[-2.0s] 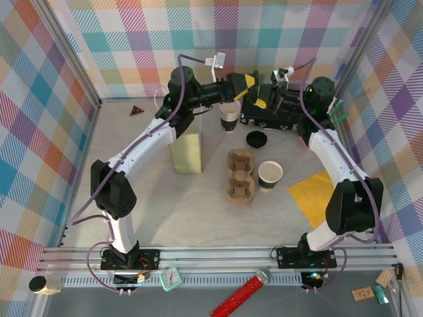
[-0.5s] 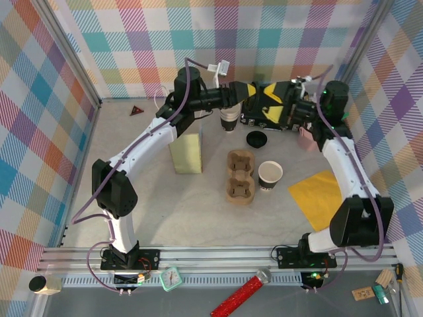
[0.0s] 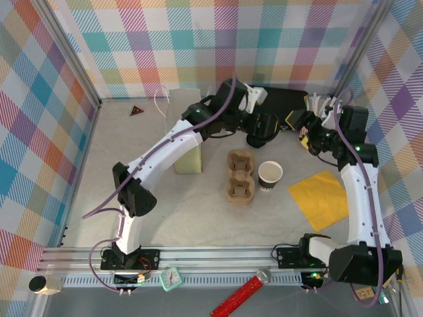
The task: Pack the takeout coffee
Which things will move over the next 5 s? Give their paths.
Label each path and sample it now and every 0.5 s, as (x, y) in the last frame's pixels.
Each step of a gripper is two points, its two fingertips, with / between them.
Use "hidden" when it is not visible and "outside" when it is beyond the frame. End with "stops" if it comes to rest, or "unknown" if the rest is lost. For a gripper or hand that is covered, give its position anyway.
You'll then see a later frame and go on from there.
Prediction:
black cup lid: (267, 127) (270, 155) (272, 168) (272, 169) (272, 170) (271, 170) (268, 172) stops
robot's left gripper: (260, 123)/(274, 126) (264, 149)/(278, 157) (266, 159)/(279, 171) (265, 159)/(278, 172) (266, 159)/(278, 172) (265, 160)/(276, 173) (263, 162)/(275, 174) (261, 163)/(273, 176) stops
robot's right gripper: (288, 119)/(299, 136) (300, 156)/(318, 174) (299, 166)/(317, 184) (295, 171)/(311, 186) (291, 170)/(297, 176) (282, 169)/(286, 173) (277, 169)/(281, 173) stops

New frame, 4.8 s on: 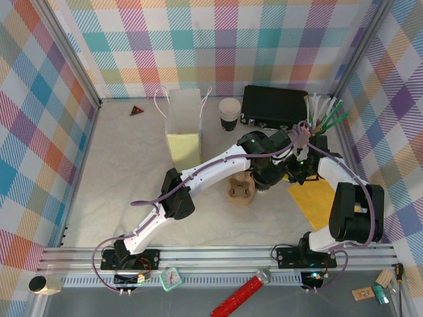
robot's left gripper: (262, 164)/(274, 178) (262, 164)/(274, 178) (261, 163)/(275, 179) (261, 162)/(276, 179) (261, 148)/(280, 163) (244, 154)/(262, 161) (248, 162)/(260, 166) (247, 165)/(258, 168) stops
robot's right gripper: (275, 170)/(279, 175) (275, 171)/(279, 175) (275, 170)/(280, 176) (277, 166)/(285, 176) (284, 158)/(294, 169) (272, 162)/(281, 172) (270, 171)/(279, 178) (268, 172)/(276, 178) (269, 172)/(276, 178) (267, 174)/(276, 181) (266, 178)/(273, 184)

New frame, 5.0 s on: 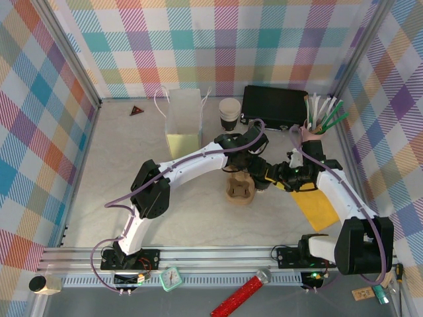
robot's left gripper: (248, 166)/(259, 170) (248, 166)/(259, 170) (248, 165)/(259, 169) (247, 165)/(259, 169) (245, 172)/(257, 177) (245, 173)/(257, 178) (248, 167)/(261, 173) (236, 153)/(260, 160) (210, 150)/(236, 154) (205, 148)/(232, 152) (206, 149)/(232, 152)
robot's right gripper: (266, 178)/(273, 184) (267, 177)/(274, 184) (271, 171)/(278, 177) (271, 172)/(278, 178) (271, 171)/(278, 178) (271, 171)/(278, 178) (271, 166)/(281, 175) (266, 160)/(280, 166) (256, 172)/(278, 172) (251, 174)/(275, 173) (262, 174)/(285, 173)

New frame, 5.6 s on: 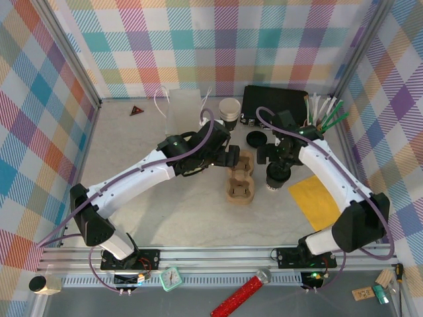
robot's left gripper: (205, 149)/(232, 153) (203, 164)/(225, 164) (213, 173)/(230, 174) (216, 178)/(231, 179) (216, 179)/(232, 180) (217, 180)/(232, 182) (220, 184)/(232, 185) (224, 186)/(231, 187) (224, 187)/(231, 188) (224, 186)/(235, 188) (225, 185)/(235, 187)
robot's right gripper: (263, 160)/(288, 160) (258, 179)/(269, 183) (250, 194)/(257, 198) (247, 191)/(254, 196) stops

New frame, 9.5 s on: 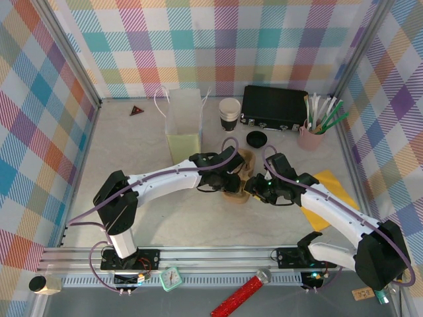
robot's left gripper: (229, 185)/(235, 186) (218, 183)/(218, 183) (219, 189)/(219, 189) (219, 190)/(219, 190) (220, 190)/(220, 190) (221, 188)/(221, 188) (221, 189)/(221, 189) (221, 189)/(221, 189) (223, 190)/(223, 190) (227, 185)/(228, 185) (229, 184)/(230, 184)

